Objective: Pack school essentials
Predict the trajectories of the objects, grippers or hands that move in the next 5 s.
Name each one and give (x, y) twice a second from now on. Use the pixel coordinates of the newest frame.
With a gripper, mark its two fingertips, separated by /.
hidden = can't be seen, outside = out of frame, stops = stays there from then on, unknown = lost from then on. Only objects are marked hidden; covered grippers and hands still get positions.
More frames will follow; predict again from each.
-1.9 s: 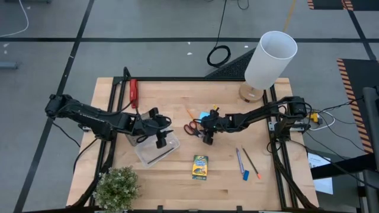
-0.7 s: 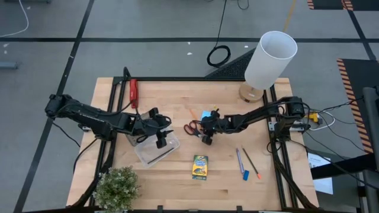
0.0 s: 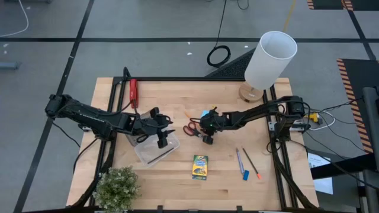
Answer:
orange pencil: (193, 120) (197, 117) (196, 120) (195, 119) (193, 118) (193, 119) (194, 129) (197, 126) (193, 126) (188, 127) (186, 128)
robot's left gripper: (173, 123)/(175, 130) (173, 124)/(175, 131) (174, 123)/(176, 131) (175, 123)/(176, 131) (175, 124)/(177, 131) (179, 133)/(179, 141) (192, 135)/(192, 144) (192, 128)/(194, 140) (192, 125)/(194, 137) (195, 129)/(195, 134) (191, 128)/(191, 129)
robot's right gripper: (203, 130)/(203, 128) (203, 129)/(205, 125) (203, 129)/(204, 126) (203, 126)/(203, 126) (203, 122)/(204, 121) (206, 124)/(206, 124) (205, 134)/(205, 133) (201, 130)/(201, 129) (194, 132)/(194, 132) stops

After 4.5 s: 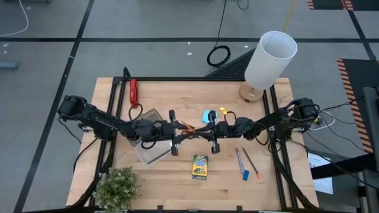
orange pencil: (188, 127) (186, 128) (185, 130) (183, 131) (184, 131) (184, 131) (190, 130) (195, 128) (195, 128) (184, 126) (170, 139)
robot's left gripper: (195, 129)/(195, 134) (191, 128)/(191, 129) (181, 132)/(181, 133) (181, 136)/(181, 137) (182, 135)/(182, 136) (181, 135)/(181, 137) (181, 131)/(183, 140) (186, 129)/(188, 139) (187, 132)/(187, 134) (178, 131)/(178, 131) (159, 147)/(159, 148)
robot's right gripper: (194, 132)/(194, 131) (193, 134)/(193, 129) (193, 130)/(194, 122) (188, 135)/(188, 126) (181, 134)/(181, 128) (180, 132)/(180, 131) (186, 129)/(186, 129) (196, 125)/(196, 125) (196, 126)/(196, 125) (194, 132)/(194, 124) (208, 127)/(209, 119)

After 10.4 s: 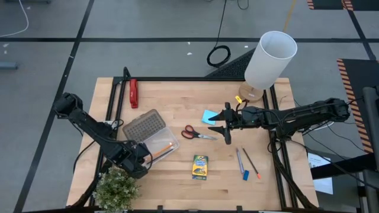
dark pencil with orange eraser cap: (251, 163) (251, 163) (251, 163) (251, 163) (251, 163) (251, 163) (249, 158) (247, 153) (242, 148) (225, 137) (208, 134)
lavender pen: (240, 161) (240, 161) (240, 161) (240, 161) (240, 161) (240, 161) (237, 163) (234, 164) stops
robot's left gripper: (144, 160)/(144, 160) (146, 160)/(146, 160) (153, 154)/(153, 154) (159, 152)/(159, 152) (162, 154)/(162, 154) (163, 153)/(163, 153) (163, 152)/(163, 153) (164, 152)/(164, 153) (174, 148)/(175, 155) (186, 141)/(186, 152) (199, 134)/(199, 146)
robot's right gripper: (208, 127)/(209, 120) (208, 127)/(209, 119) (212, 135)/(212, 127) (229, 153)/(230, 147) (250, 163)/(253, 158) (254, 166)/(258, 161) (253, 167)/(256, 163) (257, 158)/(257, 157) (245, 149)/(245, 149) (226, 140)/(226, 140) (214, 140)/(214, 139)

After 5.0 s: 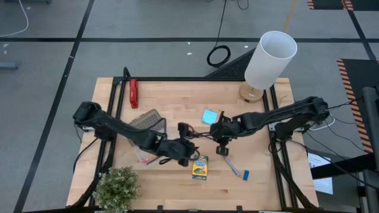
dark pencil with orange eraser cap: (208, 134) (207, 137) (207, 137) (204, 137) (185, 130) (185, 124) (191, 130) (196, 133) stops
robot's left gripper: (199, 134)/(199, 146) (197, 133)/(197, 142) (197, 136)/(197, 138) (193, 138)/(193, 139) (178, 131)/(178, 131) (173, 128)/(173, 129) (183, 137)/(183, 138) (188, 137)/(188, 139) (190, 135)/(190, 136) (191, 131)/(191, 138) (177, 128)/(178, 140)
robot's right gripper: (214, 140)/(214, 139) (213, 142)/(213, 142) (212, 142)/(212, 141) (212, 142)/(213, 134) (219, 141)/(219, 129) (214, 135)/(214, 123) (206, 136)/(205, 126) (196, 141)/(194, 132) (195, 137)/(194, 134) (193, 135)/(193, 134) (195, 129)/(195, 129)

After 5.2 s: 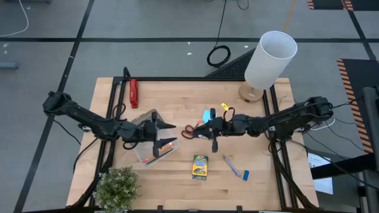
dark pencil with orange eraser cap: (195, 130) (189, 131) (188, 133) (187, 134) (187, 135) (187, 135) (185, 136) (182, 137) (166, 143) (158, 143) (159, 144)
robot's left gripper: (176, 127)/(177, 138) (182, 125)/(184, 135) (187, 125)/(188, 136) (180, 125)/(180, 136) (185, 132)/(184, 143) (185, 133)/(185, 140) (185, 137)/(185, 139) (179, 136)/(179, 138) (165, 141)/(165, 143) (153, 141)/(153, 143) (154, 143)/(154, 145)
robot's right gripper: (193, 130)/(193, 129) (186, 133)/(186, 133) (185, 135)/(185, 134) (187, 139)/(187, 139) (190, 140)/(191, 140) (191, 141)/(191, 140) (191, 141)/(191, 140) (196, 143)/(196, 134) (209, 144)/(209, 135) stops

